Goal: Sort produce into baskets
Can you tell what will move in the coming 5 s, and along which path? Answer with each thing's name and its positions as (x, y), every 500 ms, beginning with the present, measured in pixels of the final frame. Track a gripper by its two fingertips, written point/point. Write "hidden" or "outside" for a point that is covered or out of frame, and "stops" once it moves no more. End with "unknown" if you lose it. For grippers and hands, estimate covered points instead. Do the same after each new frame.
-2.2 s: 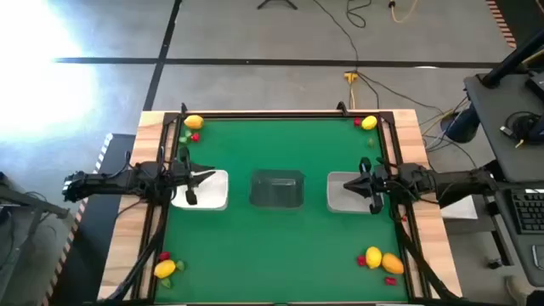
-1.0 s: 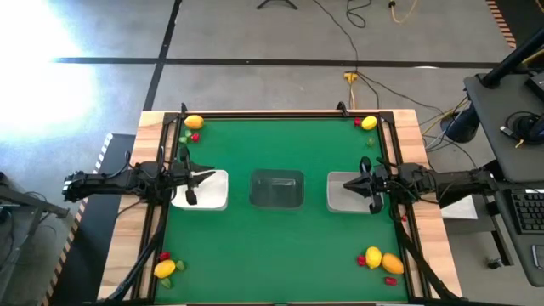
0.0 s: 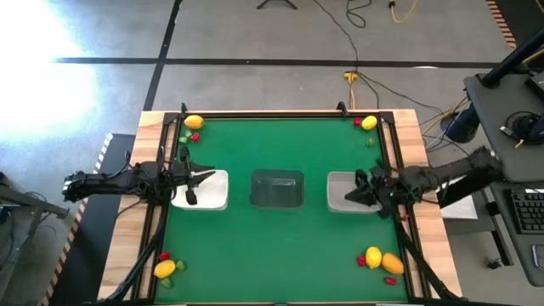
yellow lemon: (373, 257) (373, 257) (373, 257) (373, 257) (373, 257) (373, 257) (372, 257) (370, 256) (360, 235) (347, 210) (339, 195)
robot's right gripper: (341, 203)/(341, 203) (358, 260)/(358, 260) (375, 277)/(373, 263) (381, 275)/(380, 252) (380, 258)/(381, 235) (376, 253)/(376, 231) (367, 259)/(368, 238) (364, 256)/(366, 238) (347, 220)/(349, 201) (340, 204)/(343, 188) (334, 203)/(337, 185)

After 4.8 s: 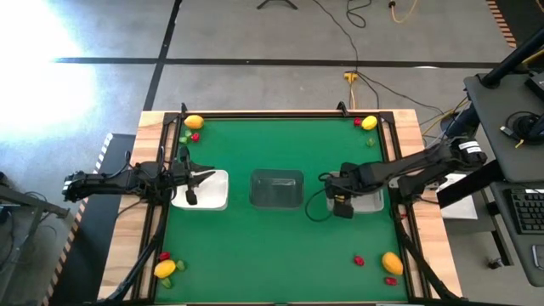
orange mango: (392, 263) (392, 263) (392, 263) (392, 263) hidden hidden hidden hidden hidden (348, 190) (347, 191)
robot's right gripper: (336, 202)/(339, 185) (341, 200)/(344, 182) (363, 250)/(371, 231) (395, 268)/(406, 251) (388, 282)/(398, 263) (391, 281)/(397, 264) (376, 265)/(380, 250) (341, 198)/(346, 184) (334, 189)/(340, 173) (339, 161)/(352, 146) (342, 117)/(359, 116)

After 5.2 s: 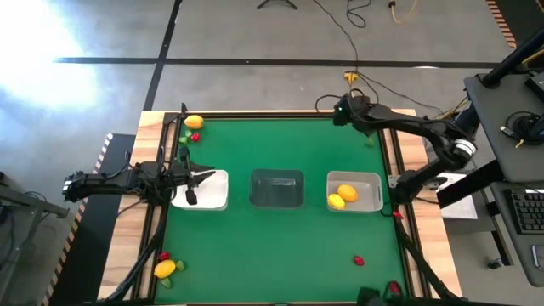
orange mango: (347, 192) (347, 192) (347, 192) (347, 192) (347, 192) (347, 192) (347, 192) (348, 193) (352, 193) (360, 192) hidden
yellow lemon: hidden hidden (369, 123) (370, 124) (371, 125) hidden (350, 187) hidden hidden (338, 187) hidden
robot's right gripper: (350, 115)/(366, 117) (360, 116)/(374, 123) (364, 118)/(375, 127) (368, 121)/(379, 131) (371, 125)/(378, 130) (355, 124)/(365, 127) (335, 179)/(344, 175) (338, 186)/(347, 181) (328, 183)/(343, 174) (295, 177)/(302, 158) (295, 225)/(289, 205)

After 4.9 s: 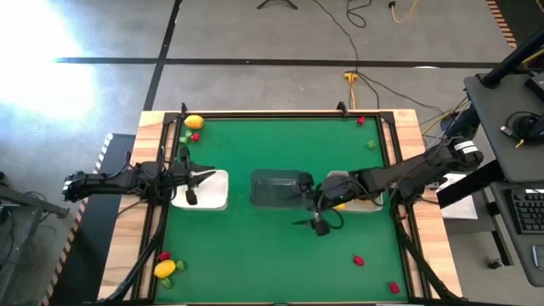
robot's left gripper: (215, 169)/(215, 171) (209, 161)/(209, 162) (194, 177)/(193, 178) (223, 191)/(223, 192) (216, 218)/(217, 220) (186, 233)/(191, 240) (167, 254)/(173, 264) (163, 265)/(169, 274) (163, 267)/(168, 278) (161, 266)/(165, 277) (173, 254)/(177, 265)
robot's right gripper: (291, 222)/(285, 202) (305, 227)/(301, 208) (303, 223)/(301, 204) (302, 243)/(298, 224) (294, 281)/(287, 262) (294, 287)/(286, 268) (290, 287)/(280, 265) (292, 285)/(283, 264) (292, 284)/(283, 264) (292, 283)/(283, 263) (292, 279)/(283, 259)

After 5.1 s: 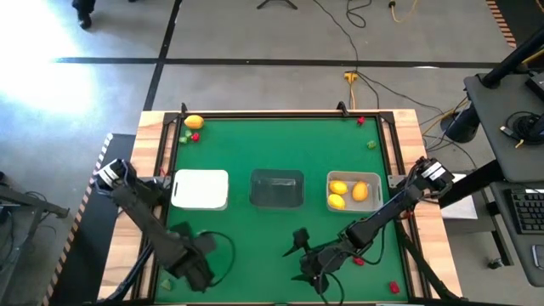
large yellow lemon: hidden (280, 235) (291, 240) (298, 248) (297, 252) (294, 247) (303, 231) (331, 208) (350, 201) stops
robot's left gripper: (194, 248)/(198, 259) (284, 229)/(286, 241) (292, 235)/(293, 249) (282, 233)/(282, 248) (267, 214)/(271, 228) (272, 194)/(276, 209) (257, 187)/(261, 201) (248, 192)/(251, 207) (249, 193)/(252, 208) (249, 195)/(251, 210) (238, 159)/(247, 170)
robot's right gripper: (291, 278)/(283, 257) (308, 265)/(305, 244) (308, 257)/(308, 236) (299, 255)/(299, 235) (294, 262)/(294, 242) (290, 258)/(291, 239) (293, 246)/(295, 233) (334, 197)/(342, 187) (349, 199)/(360, 191) (345, 199)/(358, 188) (325, 199)/(336, 185)

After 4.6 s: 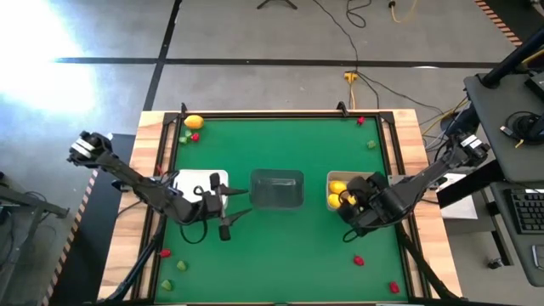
orange mango: (194, 122) (194, 122) hidden hidden (199, 121) (210, 120) (222, 118) (247, 138) (277, 191) (286, 238) (289, 258)
robot's left gripper: (249, 192)/(252, 207) (233, 149)/(242, 159) (195, 127)/(206, 130) (194, 115)/(208, 122) (189, 116)/(200, 126) (190, 122)/(200, 132) (201, 125)/(207, 131) (249, 131)/(253, 140) (285, 197)/(284, 209) (288, 241)/(286, 254) (292, 256)/(290, 268)
robot's right gripper: (342, 197)/(355, 185) (320, 203)/(331, 188) (314, 213)/(322, 196) (314, 212)/(322, 194) (316, 210)/(324, 193) (315, 209)/(324, 192) (315, 211)/(324, 195) (316, 214)/(325, 198) (323, 243)/(327, 224) (308, 263)/(305, 245) (297, 269)/(292, 254)

